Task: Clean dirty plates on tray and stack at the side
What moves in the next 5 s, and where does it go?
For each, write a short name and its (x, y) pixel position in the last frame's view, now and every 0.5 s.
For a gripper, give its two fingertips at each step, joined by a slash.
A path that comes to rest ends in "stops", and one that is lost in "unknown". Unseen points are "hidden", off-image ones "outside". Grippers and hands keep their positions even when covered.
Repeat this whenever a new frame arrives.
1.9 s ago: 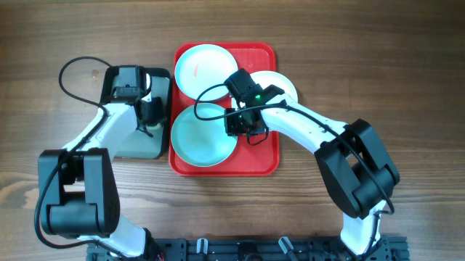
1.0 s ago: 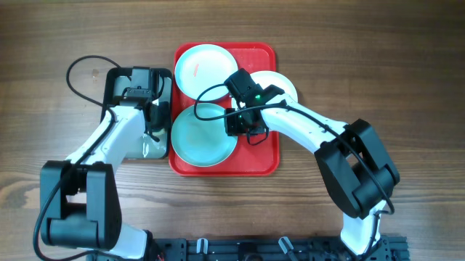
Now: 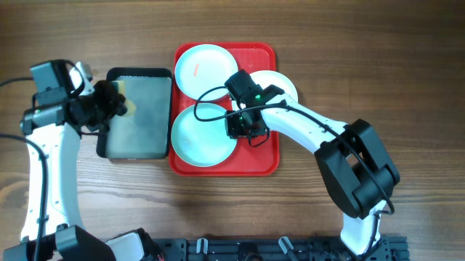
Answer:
mint green plate: (204, 135) (204, 135) (199, 137) (196, 125) (185, 100) (167, 76) (150, 56) (134, 48) (122, 52) (123, 64) (157, 56)
yellow and green sponge: (123, 99) (120, 96) (119, 92) (122, 90) (128, 89) (122, 88) (113, 93) (106, 102) (103, 105) stops
robot's left gripper: (123, 99)/(123, 99) (122, 97)/(123, 97) (119, 91)/(119, 91) (128, 90)/(128, 89) (132, 89)/(132, 88) (123, 87)/(123, 87) (111, 93)/(111, 92) (101, 101)/(101, 101) stops
robot's right gripper: (230, 134)/(237, 134) (230, 135)/(239, 135) (232, 138)/(232, 138) (228, 121)/(228, 121) (220, 93)/(220, 93) (199, 72)/(199, 72) (185, 43)/(186, 43) (161, 41)/(161, 41) (145, 35)/(146, 35) (140, 43)/(141, 43) (186, 37)/(186, 37)

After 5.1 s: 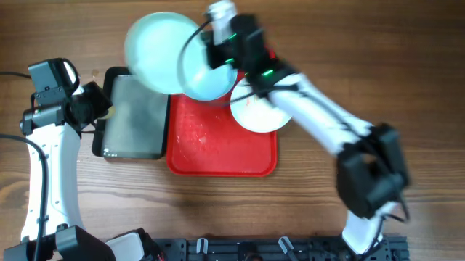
mint green plate: (166, 53) (309, 46) (339, 57) (342, 73) (344, 88) stops
white plate: (263, 102) (263, 102) (263, 102) (263, 102) (263, 102) (263, 102) (263, 102) (262, 102) (262, 102) (258, 104) (245, 114)
yellow and green sponge: (103, 105) (116, 97) (126, 97) (134, 98) (142, 99) stops
robot's left gripper: (100, 101)/(100, 101) (114, 93)/(114, 93) (136, 91)/(136, 91) (138, 94)/(138, 94) stops
robot's right gripper: (206, 36)/(206, 36) (360, 46)/(360, 46) (378, 78)/(378, 79) (372, 90)/(374, 91) (354, 91)/(367, 98) (300, 120)/(315, 124) (271, 154)/(283, 154) (269, 143)/(282, 142) (261, 97)/(262, 97) (225, 111)/(230, 110) (223, 111)/(232, 109)

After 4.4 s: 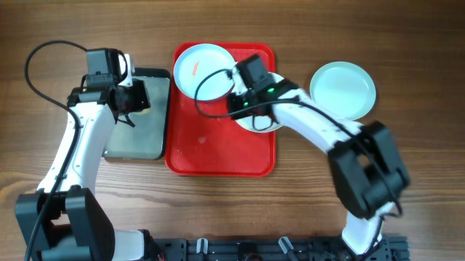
white plate: (261, 102) (248, 112) (235, 121) (227, 128) (227, 128) (222, 128) stops
robot's right gripper: (228, 109)/(231, 108) (224, 110)/(231, 108) (205, 129)/(215, 126) (180, 128)/(191, 123) (192, 121)/(204, 119) (176, 126)/(192, 122) (220, 102)/(239, 97) (236, 116)/(268, 112) (253, 114)/(259, 115) (251, 121)/(262, 122) (250, 124)/(259, 125)

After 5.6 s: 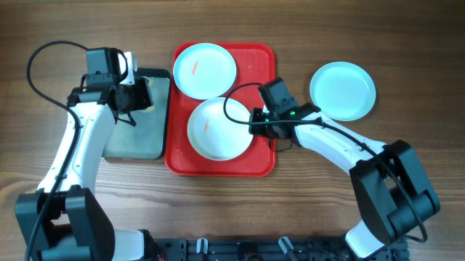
yellow and green sponge: (145, 96) (145, 96) (145, 97) (145, 97) (145, 97) (145, 97) (148, 97) (153, 96) (169, 102) (189, 110) (203, 117)
robot's left gripper: (145, 94)/(145, 94) (145, 95)/(145, 95) (145, 96)/(145, 96) (145, 96)/(145, 96) (145, 96)/(145, 96) (145, 96)/(145, 96) (145, 97)/(145, 97) (145, 92)/(145, 92) (201, 106)/(202, 106) (205, 112)/(205, 112) (204, 117)/(204, 117)
robot's right gripper: (252, 126)/(255, 126) (251, 129)/(251, 129) (247, 122)/(247, 122) (247, 129)/(247, 129) (238, 120)/(248, 121) (241, 123)/(249, 123) (245, 123)/(246, 123) stops

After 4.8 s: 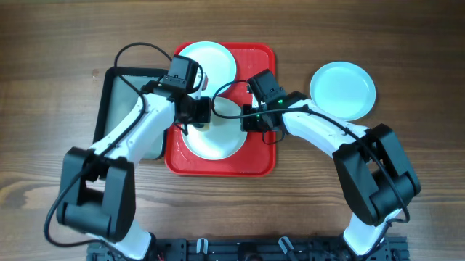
yellow and green sponge: (203, 116) (202, 118) (202, 120) (203, 120) (207, 125) (212, 122) (205, 122) (199, 122) (202, 124) (209, 128) (211, 123)
robot's left gripper: (204, 115)/(204, 115) (201, 117)/(201, 117) (200, 119)/(200, 119) (202, 119)/(202, 119) (210, 126)/(210, 126) (217, 129)/(217, 129) (204, 118)/(204, 118) (196, 120)/(196, 120) (197, 124)/(197, 124) (212, 131)/(212, 131) (217, 131)/(217, 131)

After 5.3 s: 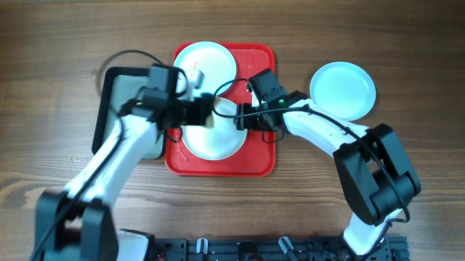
yellow and green sponge: (208, 112) (158, 102) (148, 109) (147, 113) (147, 122) (147, 121) stops
robot's left gripper: (208, 110)/(209, 110) (155, 101)/(156, 101) (144, 107)/(145, 106) (143, 111)/(143, 111) (139, 118)/(152, 115) (127, 114)/(159, 104) (105, 78)/(142, 65) stops
robot's right gripper: (234, 121)/(254, 122) (241, 108)/(268, 114) (240, 108)/(268, 113) (240, 108)/(268, 113) (240, 108)/(268, 113) (240, 108)/(268, 113) (237, 104)/(262, 109) (238, 125)/(247, 125) (242, 122)/(246, 122) (243, 124)/(246, 124) (243, 125)/(243, 125)

